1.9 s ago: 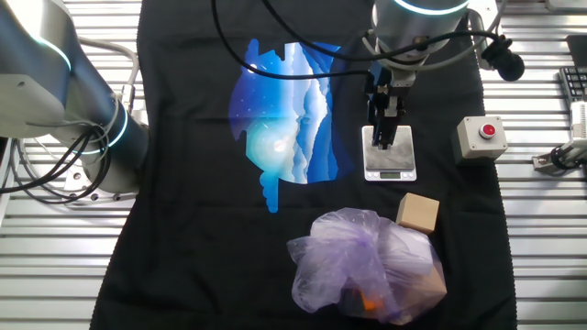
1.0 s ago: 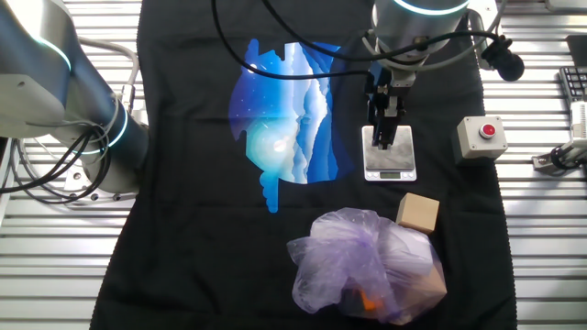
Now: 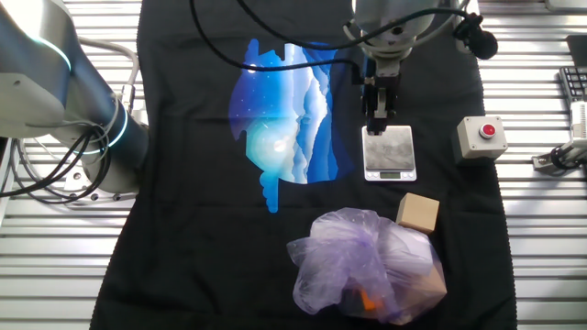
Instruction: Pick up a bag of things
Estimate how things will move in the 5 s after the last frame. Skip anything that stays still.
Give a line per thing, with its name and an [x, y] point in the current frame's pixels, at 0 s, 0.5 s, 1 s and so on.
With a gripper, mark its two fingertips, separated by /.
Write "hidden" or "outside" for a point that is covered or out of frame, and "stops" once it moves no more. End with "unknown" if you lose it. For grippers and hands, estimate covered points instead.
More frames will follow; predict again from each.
gripper: [373, 107]/[375, 134] [376, 118]/[376, 124] [375, 117]/[375, 117] [374, 116]/[374, 116] [374, 116]/[374, 116] [374, 131]/[374, 131] [371, 169]/[371, 169] [370, 206]/[370, 206] [368, 218]/[368, 218] [372, 222]/[372, 222] [370, 229]/[370, 230]

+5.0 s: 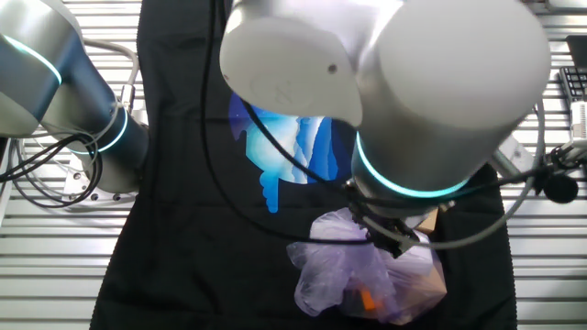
gripper: [370, 229]/[370, 230] [362, 221]/[379, 240] [355, 212]/[394, 256] [343, 216]/[383, 264] [339, 227]/[378, 274] [340, 229]/[377, 275] [345, 236]/[372, 270] [349, 241]/[368, 265] [358, 253]/[360, 254] stops

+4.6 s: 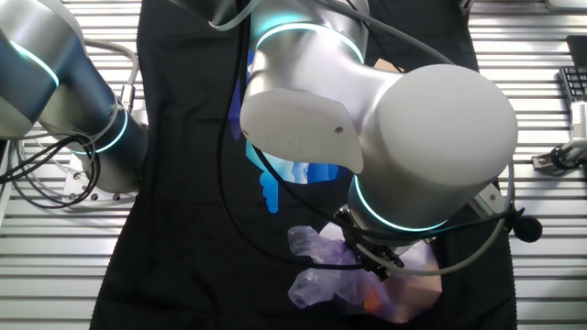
purple plastic bag of items: [370, 270] [370, 270] [370, 270] [372, 268] [378, 258] [369, 238] [369, 220] [402, 194] [410, 164] [402, 147] [402, 147]
gripper: [359, 253]/[360, 254] [359, 253]/[360, 254] [359, 253]/[360, 254] [365, 251]/[366, 252] [378, 234]/[379, 236] [378, 219]/[378, 219] [387, 199]/[387, 199] [427, 171]/[427, 171] [434, 128]/[434, 128] [430, 120]/[430, 120] [431, 120]/[431, 120]

